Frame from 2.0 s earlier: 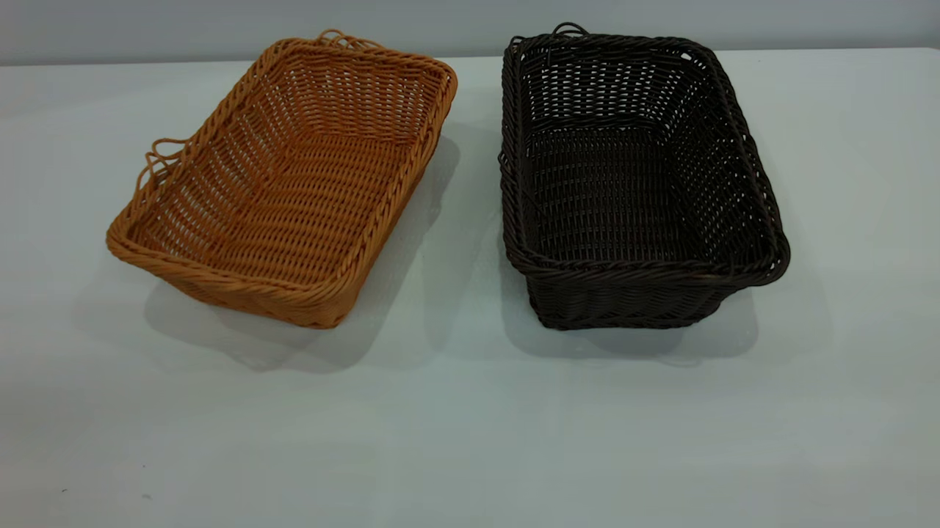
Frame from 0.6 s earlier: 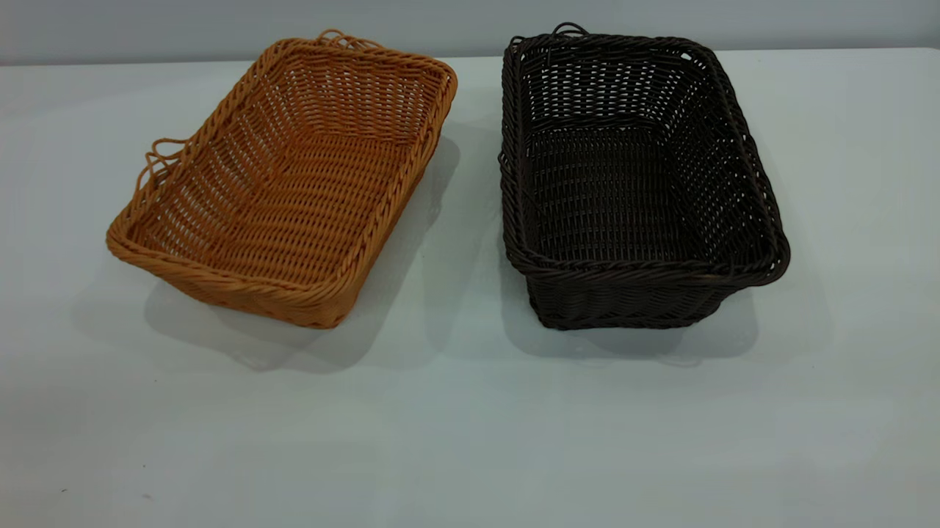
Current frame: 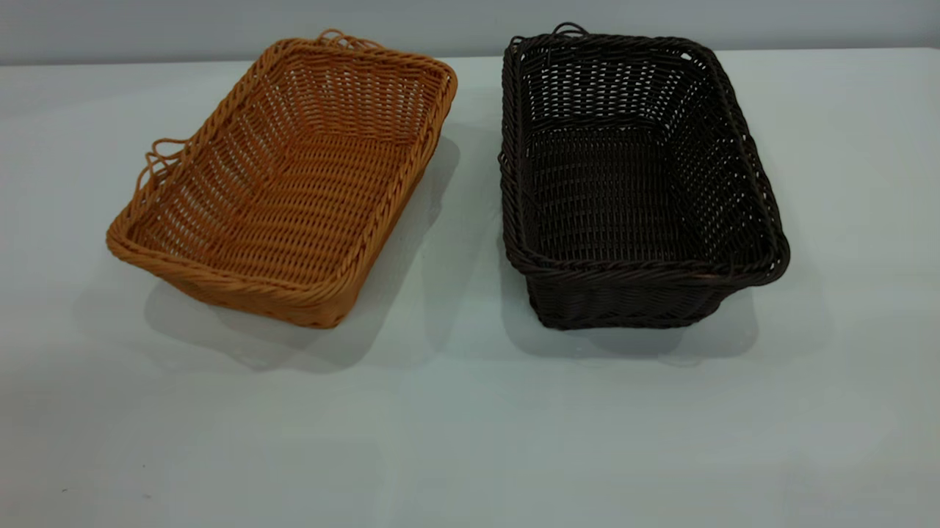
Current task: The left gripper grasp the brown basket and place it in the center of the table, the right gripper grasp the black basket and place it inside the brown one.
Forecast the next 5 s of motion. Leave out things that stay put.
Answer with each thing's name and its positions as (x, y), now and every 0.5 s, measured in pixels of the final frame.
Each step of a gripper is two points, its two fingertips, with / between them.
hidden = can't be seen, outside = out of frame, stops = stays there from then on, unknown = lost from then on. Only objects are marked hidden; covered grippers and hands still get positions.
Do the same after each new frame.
robot's left gripper: outside outside outside outside outside outside outside (198, 12)/(247, 6) (226, 92)/(271, 90) (233, 140)/(276, 140) (242, 158)/(270, 158)
robot's right gripper: outside outside (730, 130)/(793, 138) (513, 215)/(589, 267) (515, 211)/(551, 286) (575, 256)/(602, 324) (586, 275)/(611, 338) (580, 279)/(604, 342) (575, 280)/(600, 342) (574, 280)/(600, 343) (577, 288)/(597, 334)

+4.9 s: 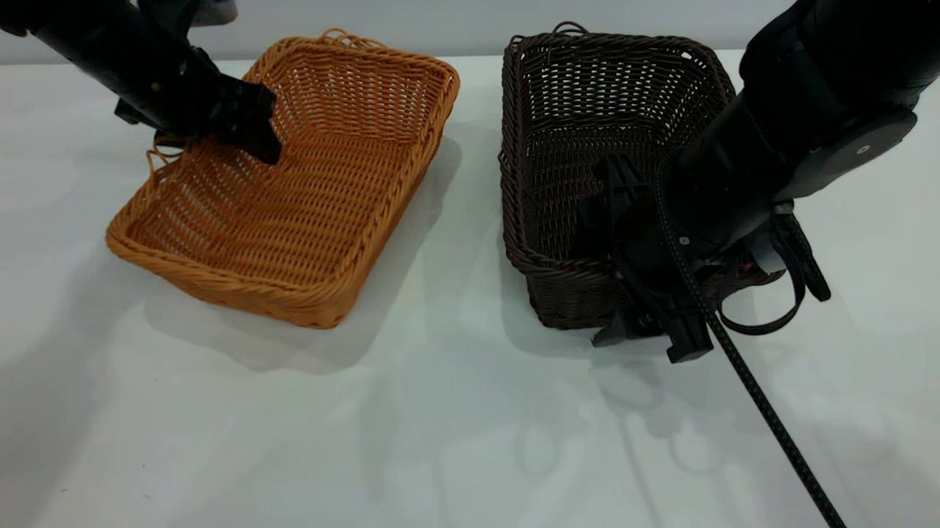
brown wicker basket: (291, 182) (312, 189) (361, 229) (477, 242) (500, 240) (498, 252) (498, 252) (498, 252) (498, 252) (492, 250) (481, 246)
black wicker basket: (637, 182) (627, 174) (708, 27) (755, 8) (752, 4) (752, 3) hidden (644, 34) (555, 133) (486, 206) (477, 211)
robot's left gripper: (240, 156)/(273, 155) (257, 164)/(263, 164) (332, 178)/(337, 181) (503, 157)/(504, 163) (511, 165)/(512, 173) (508, 142)/(513, 182) outside/(444, 36) outside outside stops
robot's right gripper: (575, 284)/(598, 338) (591, 290)/(598, 305) (722, 98)/(731, 114) (816, 1)/(825, 20) outside outside outside (726, 64)/(740, 73) (656, 198)/(670, 198) (646, 242)/(661, 244) (633, 230)/(668, 236)

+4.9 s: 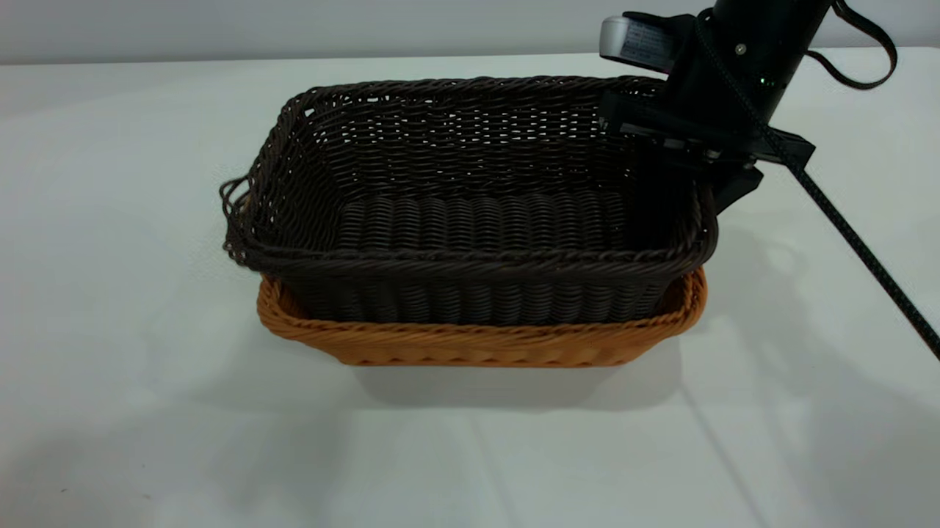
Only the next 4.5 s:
robot's right gripper: (640, 241)/(662, 244) (637, 95)/(706, 102) outside outside outside outside outside outside outside outside

